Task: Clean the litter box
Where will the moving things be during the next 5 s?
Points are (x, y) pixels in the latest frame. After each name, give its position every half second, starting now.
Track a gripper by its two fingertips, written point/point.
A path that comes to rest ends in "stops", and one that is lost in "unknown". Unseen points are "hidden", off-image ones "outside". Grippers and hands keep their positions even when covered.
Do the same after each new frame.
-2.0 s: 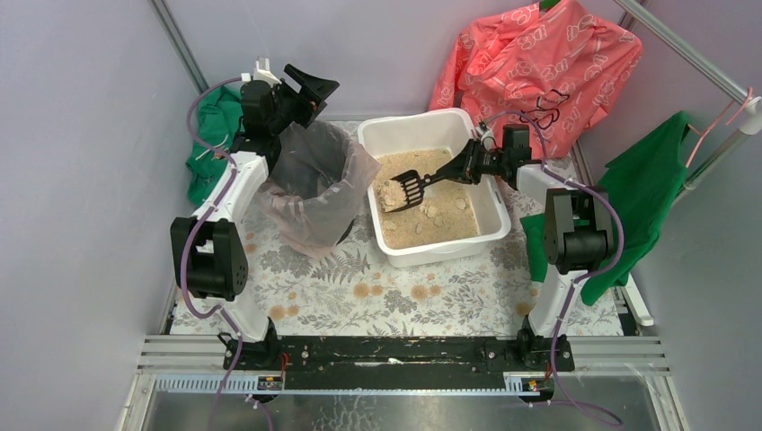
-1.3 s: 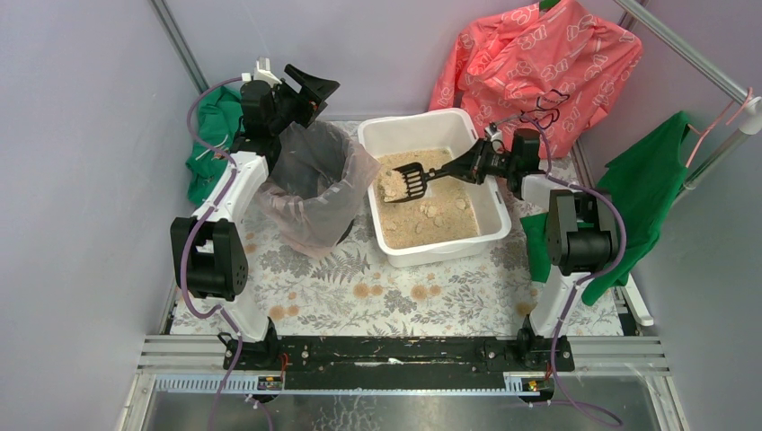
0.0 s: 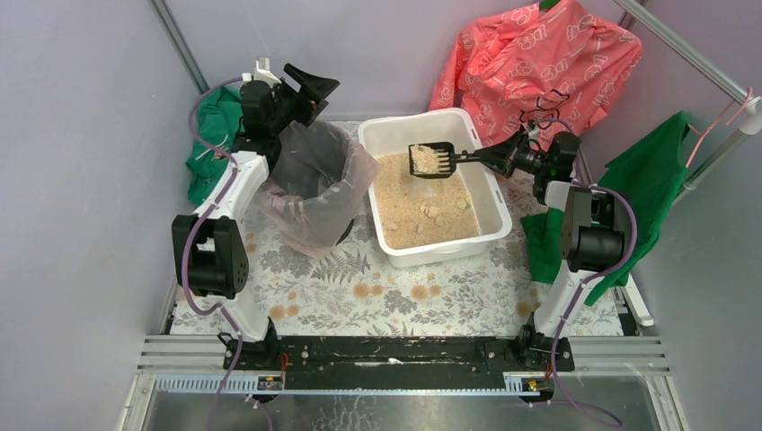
beige litter clump: (425, 158) (432, 163) (424, 173) (436, 164) (428, 170) (426, 170) (424, 171) (422, 177) (423, 178) (427, 182) (429, 170)
robot's right gripper: (476, 152)/(475, 155) (480, 158)/(480, 160) (475, 165)/(475, 167) (475, 160)/(474, 162) (481, 161)/(480, 163) (473, 163)/(472, 165) (470, 163)/(469, 165) (465, 166)/(465, 169) (475, 159)/(475, 161) (472, 171)/(472, 173) (475, 156)/(475, 158)

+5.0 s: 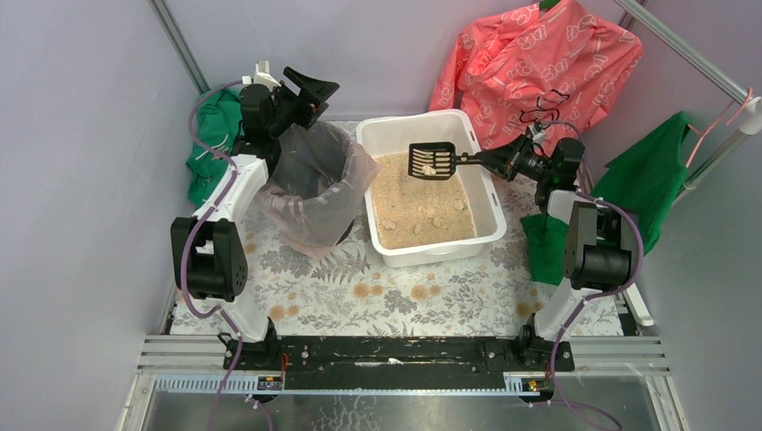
black slotted litter scoop: (445, 161) (444, 162) (425, 127) (386, 119) (351, 127) (332, 154) (317, 134) (414, 75) (457, 133) (466, 163) (464, 193)
beige litter clump: (429, 170) (426, 171) (407, 141) (369, 136) (335, 150) (318, 189) hidden hidden hidden hidden hidden
robot's left gripper: (325, 102)/(335, 82) (318, 105)/(326, 84) (290, 121)/(305, 101) (274, 132)/(293, 114) (267, 135)/(287, 116) (262, 135)/(284, 117) (263, 139)/(286, 122) (270, 141)/(293, 121) (281, 111)/(301, 90) (296, 103)/(312, 82) (294, 97)/(310, 76)
robot's right gripper: (475, 156)/(475, 158) (474, 158)/(474, 160) (458, 120)/(458, 122) (422, 106)/(422, 107) (374, 106)/(375, 107) (342, 142)/(345, 141) (330, 125)/(333, 124) (437, 59)/(440, 60) (472, 119)/(476, 119) (463, 141)/(467, 139) (460, 175)/(464, 173)

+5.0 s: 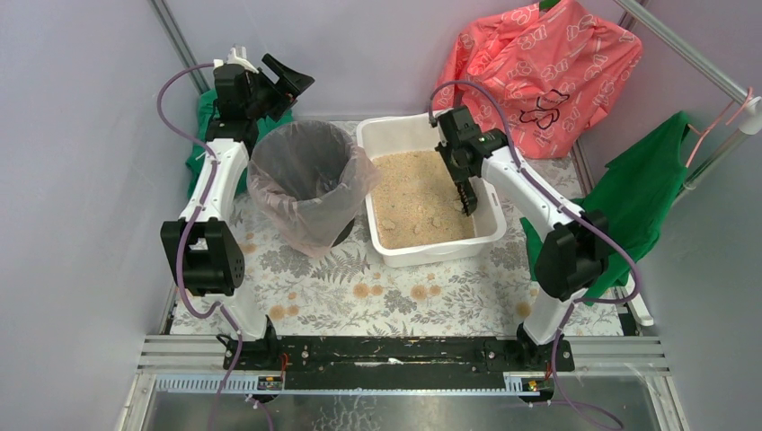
black slotted litter scoop: (466, 193) (441, 192) (426, 194) (425, 189) (422, 184) (418, 178) (428, 166) (439, 158) (439, 160) (440, 162) (436, 168)
beige litter clump: (458, 205) (434, 204) (416, 205) (409, 199) (403, 192) (396, 186) (405, 172) (418, 162) (417, 165) (418, 168) (417, 174)
robot's right gripper: (461, 174)/(464, 173) (440, 175)/(443, 174) (431, 177)/(435, 177) (428, 181)/(430, 182) (432, 177)/(434, 178) (440, 164)/(442, 166) (471, 148)/(472, 150) (474, 148)/(475, 150) (473, 153)/(474, 155) (475, 153)/(475, 155) (460, 161)/(460, 163)

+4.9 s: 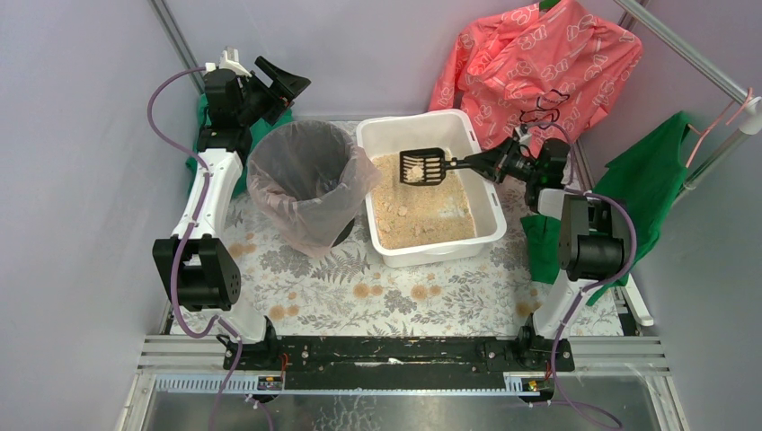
black slotted litter scoop: (436, 167) (438, 171) (432, 178) (437, 176) (434, 137) (395, 113) (362, 118) (341, 140) (336, 133) (358, 111) (436, 116)
beige litter clump: (416, 173) (420, 179) (413, 185) (417, 183) (411, 144) (374, 126) (344, 138) (326, 167) hidden hidden hidden
robot's left gripper: (291, 99)/(306, 78) (292, 100)/(307, 78) (292, 103)/(307, 82) (292, 106)/(307, 85) (290, 108)/(305, 87) (284, 112)/(301, 91) (277, 119)/(291, 97) (279, 118)/(291, 95) (280, 117)/(292, 94) (281, 118)/(292, 95) (276, 111)/(288, 87)
robot's right gripper: (464, 160)/(464, 162) (465, 164)/(465, 166) (457, 169)/(458, 171) (465, 169)/(466, 171) (469, 124)/(469, 126) (427, 87)/(428, 88) (371, 107)/(373, 108) (354, 128)/(357, 126) (356, 109)/(358, 107) (385, 90)/(387, 90) (462, 102)/(464, 103)

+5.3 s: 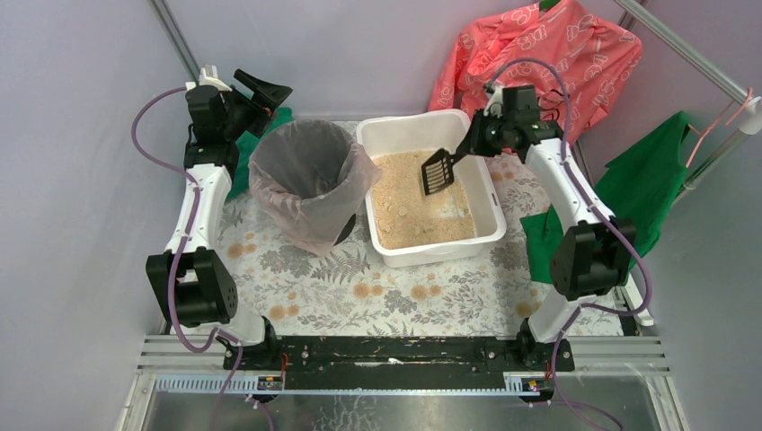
black slotted litter scoop: (444, 167) (437, 192) (406, 195) (396, 196) (401, 187) (410, 170) (416, 162) (423, 160) stops
beige litter clump: (388, 225) (388, 225) (380, 219) (375, 213) (379, 200) (389, 180) (394, 170) (400, 165) (402, 164) stops
robot's right gripper: (459, 150)/(462, 150) (445, 173)/(449, 173) (413, 176)/(415, 176) (412, 188)/(414, 189) (421, 171)/(422, 173) (437, 157)/(439, 158) (453, 150)/(454, 152) (450, 150)/(450, 152) (455, 152)/(456, 154) stops

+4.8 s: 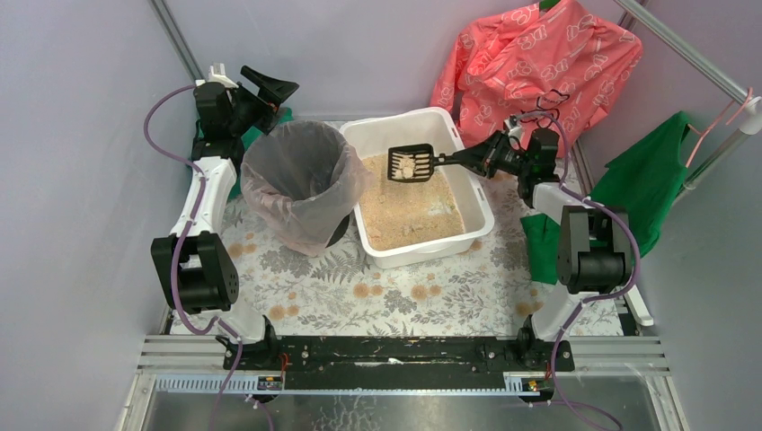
black slotted litter scoop: (424, 162) (425, 162) (426, 162) (417, 150) (394, 118) (366, 100) (348, 115) (331, 129) (326, 140) (395, 127) (423, 148)
beige litter clump: (406, 168) (406, 168) (406, 169) (397, 158) (374, 129) (347, 116) (332, 140) (316, 164) (302, 185) hidden hidden
robot's right gripper: (454, 155)/(454, 157) (453, 161)/(453, 163) (448, 160)/(448, 162) (456, 145)/(457, 147) (451, 101)/(451, 103) (391, 89)/(391, 90) (356, 113)/(358, 113) (335, 144)/(338, 142) (341, 114)/(343, 112) (453, 91)/(453, 93) (438, 143)/(440, 143)

